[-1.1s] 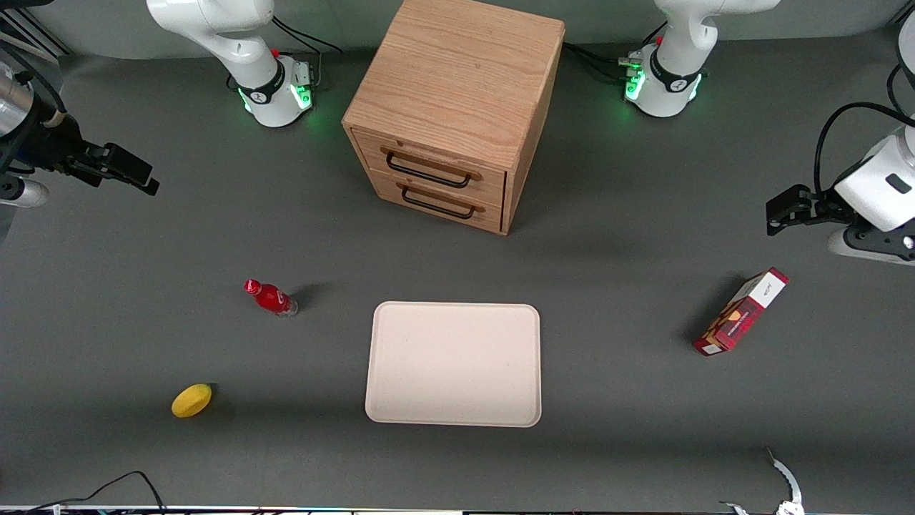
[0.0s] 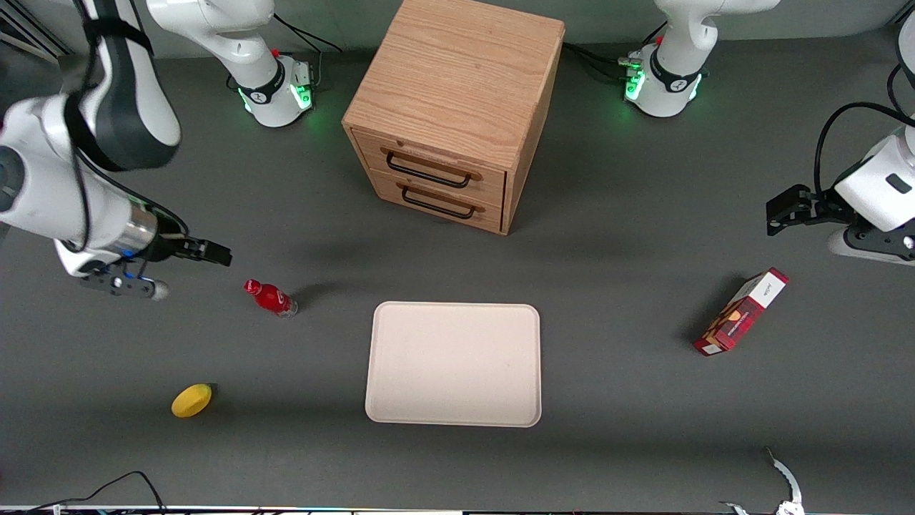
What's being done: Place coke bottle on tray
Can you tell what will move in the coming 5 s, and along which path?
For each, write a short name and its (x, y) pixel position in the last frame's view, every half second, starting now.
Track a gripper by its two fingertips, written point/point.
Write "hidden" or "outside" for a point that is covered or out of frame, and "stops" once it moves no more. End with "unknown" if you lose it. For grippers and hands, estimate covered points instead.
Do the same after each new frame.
red coke bottle: (272, 298) (272, 298) (272, 298) (271, 298) (243, 288) (247, 291) (314, 341) (363, 378) (380, 386) stops
gripper: (184, 253)/(227, 260) (225, 281)/(263, 289) (243, 285)/(276, 292) (253, 289)/(266, 292) (228, 278)/(242, 280) (200, 257)/(218, 260) (299, 336)/(312, 344) (353, 366)/(363, 376) (366, 371)/(377, 382) (346, 348)/(380, 377) (191, 224)/(249, 238)

